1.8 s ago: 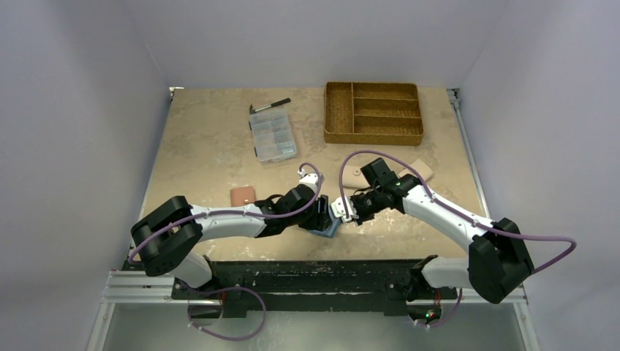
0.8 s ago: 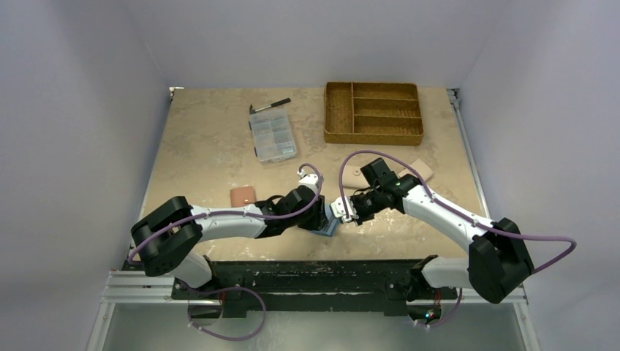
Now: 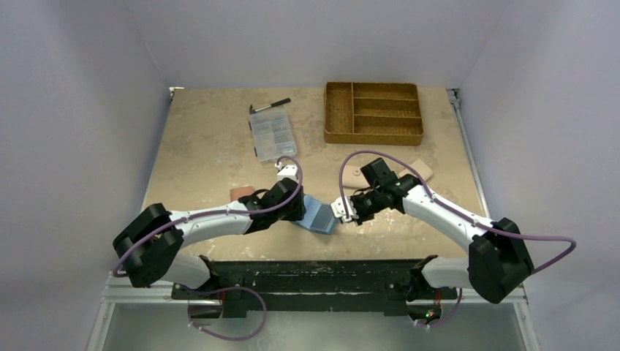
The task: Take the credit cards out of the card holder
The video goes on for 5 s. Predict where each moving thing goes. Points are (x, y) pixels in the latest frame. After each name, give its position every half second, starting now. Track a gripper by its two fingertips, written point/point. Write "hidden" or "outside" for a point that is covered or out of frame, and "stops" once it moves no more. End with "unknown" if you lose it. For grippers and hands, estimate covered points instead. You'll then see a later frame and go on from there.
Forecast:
left gripper: (302, 213)/(297, 218) (317, 211)/(307, 220) (322, 211)/(311, 221) (322, 213)/(312, 221) (321, 215)/(312, 222) (320, 216)/(312, 223) stops

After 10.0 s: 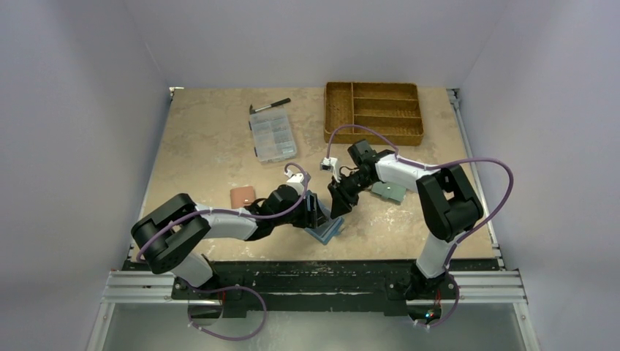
right gripper: (331, 214)/(337, 216) (330, 217)/(336, 219) (329, 219)/(335, 223) (328, 221)/(334, 226) (327, 224)/(333, 229) (326, 226)/(332, 232) (325, 228)/(331, 236) (323, 231)/(330, 239) (324, 229)/(330, 238) (330, 212)/(335, 222) (335, 209)/(341, 213)

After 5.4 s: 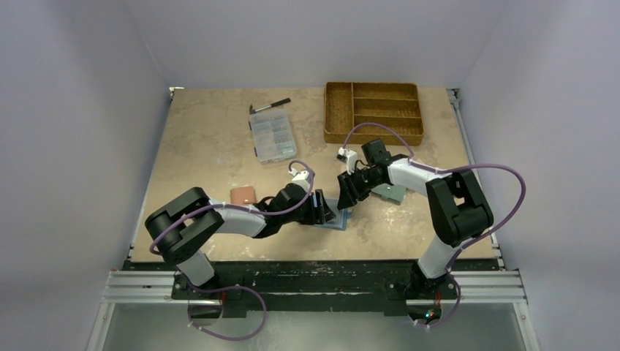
right gripper: (339, 207)/(345, 207) (337, 204)/(343, 204) (336, 201)/(342, 201) (337, 201)/(342, 201) (335, 200)/(340, 200) (332, 200)/(338, 200) (334, 202)/(342, 204) (332, 204)/(340, 207) (327, 206)/(336, 209) (325, 207)/(334, 210) (324, 210)/(334, 211)

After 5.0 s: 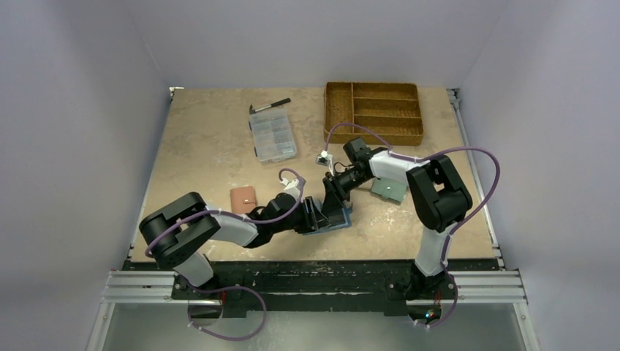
blue card holder: (325, 216) (327, 216) (327, 215) (327, 215) (326, 216) (321, 219) (315, 220) (317, 207) (319, 201) stops
black credit card: (336, 214) (335, 221) (330, 224) (330, 224) (330, 224) (326, 225) (323, 225) (327, 211) (330, 205) stops
left gripper: (326, 222)/(313, 230) (319, 217)/(309, 225) (319, 213)/(310, 220) (320, 212)/(312, 220) (324, 211)/(315, 217) (321, 207)/(312, 212) (311, 209)/(303, 215) (314, 201)/(306, 211) stops
right gripper: (324, 209)/(334, 211) (323, 211)/(332, 213) (324, 209)/(333, 210) (335, 203)/(341, 203) (334, 204)/(340, 204) (331, 204)/(338, 204) (332, 194)/(341, 195) (325, 205)/(332, 208) (323, 209)/(329, 212) (324, 206)/(329, 208) (327, 201)/(332, 204)

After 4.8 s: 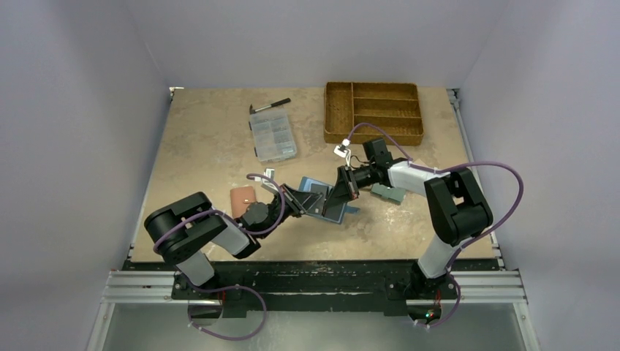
blue card holder: (323, 200) (325, 197) (326, 204) (322, 208) (317, 212) (315, 213) (311, 210) (309, 210) stops
black credit card: (333, 205) (335, 202) (337, 207) (332, 208) (326, 208) (326, 200) (332, 150) (335, 127) (338, 118) (339, 111) (338, 110)
left gripper: (321, 197)/(311, 209) (315, 205)/(304, 212) (310, 211)/(300, 218) (305, 215)/(297, 220) (300, 218)/(294, 223) (298, 219)/(294, 223) (302, 209)/(296, 216) (304, 209)/(297, 216) (304, 213)/(297, 219) stops
right gripper: (326, 203)/(331, 205) (329, 199)/(334, 202) (333, 203)/(338, 205) (333, 205)/(337, 208) (332, 208)/(336, 210) (333, 203)/(337, 205) (337, 154)/(341, 156) (340, 131)/(343, 133) (342, 120)/(345, 123) (343, 112)/(347, 115) (342, 109)/(346, 112)

